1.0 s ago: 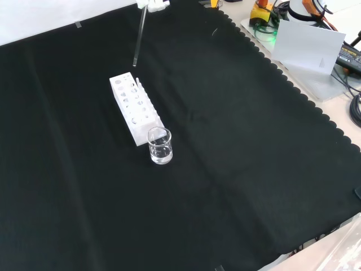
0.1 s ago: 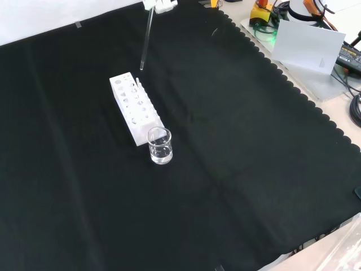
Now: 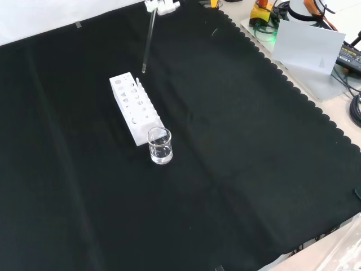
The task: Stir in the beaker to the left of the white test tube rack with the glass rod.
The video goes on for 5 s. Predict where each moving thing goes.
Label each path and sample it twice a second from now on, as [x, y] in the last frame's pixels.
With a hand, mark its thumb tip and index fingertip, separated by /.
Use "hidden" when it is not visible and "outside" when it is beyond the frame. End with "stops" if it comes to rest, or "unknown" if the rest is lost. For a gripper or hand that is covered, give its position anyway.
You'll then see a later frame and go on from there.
glass rod: [151, 32] [162, 44] [168, 59] [167, 71] [165, 81] [166, 88] [169, 95] [164, 104] [163, 108] [168, 107] [172, 106]
five-fingered robot hand: [161, 12]/[151, 8] [175, 23]/[165, 20] [181, 38]/[172, 37] [179, 53]/[170, 52] [178, 64]/[168, 64] [179, 72]/[169, 72] [181, 79]/[172, 79] [174, 90]/[165, 91] [174, 94]/[165, 95] [178, 93]/[169, 93] [183, 91]/[174, 91]

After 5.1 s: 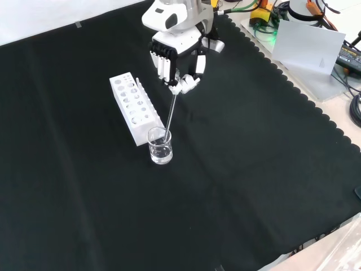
glass rod: [173, 106] [169, 110] [158, 112] [163, 106] [173, 109] [170, 109] [163, 108] [165, 109] [169, 112] [155, 112] [159, 106]
five-fingered robot hand: [184, 90]/[175, 91] [179, 98]/[170, 99] [168, 100]/[158, 101] [173, 93]/[164, 93] [185, 97]/[176, 98] [181, 97]/[172, 98] [174, 94]/[165, 95] [176, 96]/[167, 98] [179, 100]/[170, 101] [165, 100]/[156, 102] [169, 91]/[160, 92]

